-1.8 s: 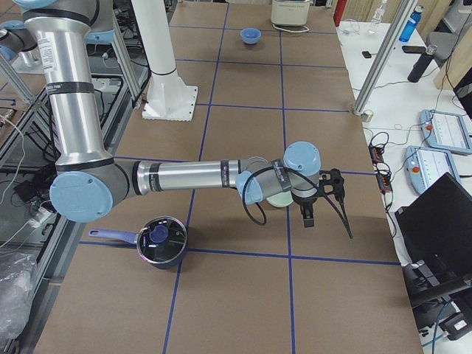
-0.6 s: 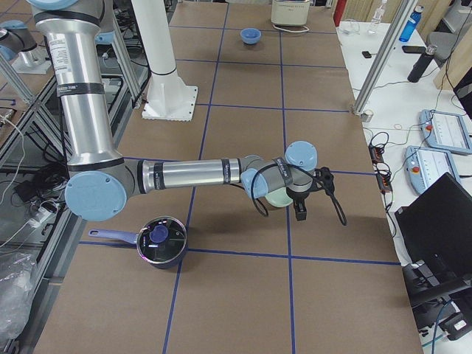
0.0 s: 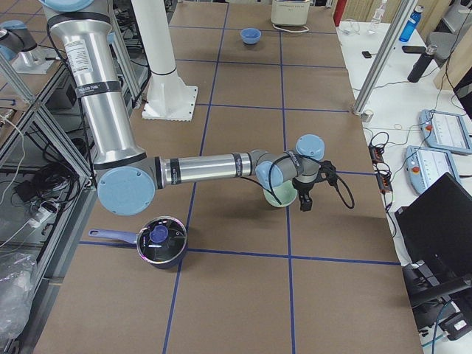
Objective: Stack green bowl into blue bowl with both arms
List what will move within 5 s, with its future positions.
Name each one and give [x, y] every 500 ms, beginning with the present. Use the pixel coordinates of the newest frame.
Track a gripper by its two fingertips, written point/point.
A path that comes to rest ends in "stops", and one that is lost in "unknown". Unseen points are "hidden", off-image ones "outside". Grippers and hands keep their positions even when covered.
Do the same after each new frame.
robot's left gripper: outside/[259, 1] [260, 5]/[258, 11] [259, 13]/[257, 18] [258, 16]/[256, 22] [257, 21]/[255, 26] [256, 25]/[254, 30] [256, 26]/[254, 31] [256, 27]/[254, 32] [256, 30]/[254, 33] stops
robot's right gripper: [296, 188]/[302, 209] [296, 189]/[302, 208] [290, 190]/[297, 210] [287, 191]/[293, 210] [285, 194]/[292, 213] [284, 200]/[291, 219] [284, 201]/[291, 218] [285, 204]/[289, 216] [287, 207]/[288, 211] [288, 207]/[288, 209] [289, 205]/[289, 207]

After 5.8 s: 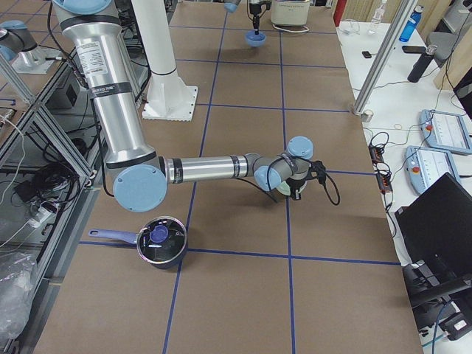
green bowl: [291, 182] [296, 153] [296, 141] [295, 131] [294, 120] [294, 118] [294, 118] [294, 118] [293, 117] [289, 108] [281, 101]
blue bowl: [255, 38] [264, 45] [263, 60] [260, 77] [257, 93] [256, 98] [255, 99] stops
robot's left gripper: [259, 34]/[258, 34] [265, 39]/[265, 39] [259, 67]/[259, 67] [254, 85]/[254, 85] [255, 90]/[255, 91] [253, 92]/[253, 93] [253, 93]/[253, 93] [252, 94]/[252, 94] [252, 91]/[253, 95] [261, 68]/[261, 74] [269, 36]/[267, 42]
robot's right gripper: [294, 190]/[294, 191] [295, 164]/[295, 166] [293, 145]/[293, 146] [293, 135]/[293, 136] [291, 130]/[291, 131] [291, 130]/[291, 131] [290, 130]/[290, 131] [290, 130]/[290, 131] [290, 130]/[290, 131] [288, 120]/[288, 121] [275, 105]/[275, 106]

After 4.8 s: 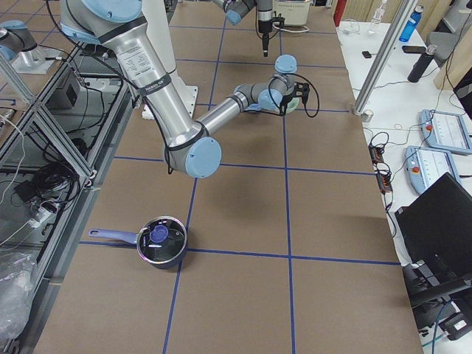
green bowl: [286, 103] [275, 98] [264, 94] [255, 91] [256, 93] stops
robot's left gripper: [266, 48]/[266, 54] [270, 26]/[268, 32] [271, 19]/[268, 25] [268, 9]/[266, 13] outside/[264, 4] outside outside outside outside outside outside
robot's right gripper: [282, 112]/[282, 113] [262, 97]/[262, 98] [253, 98]/[252, 99] [254, 102]/[254, 103] stops

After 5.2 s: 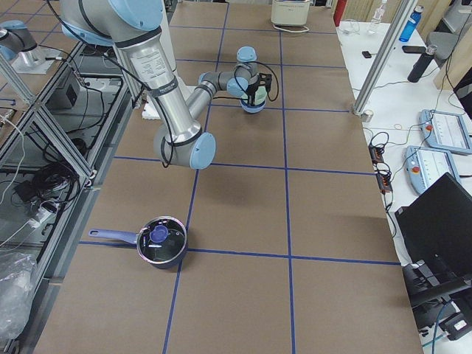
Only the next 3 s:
robot's right gripper: [253, 104]/[253, 105] [253, 102]/[253, 108] [260, 94]/[259, 108] [291, 113]/[294, 130] [310, 154]/[315, 173] [313, 192]/[320, 215] [302, 208]/[309, 232]

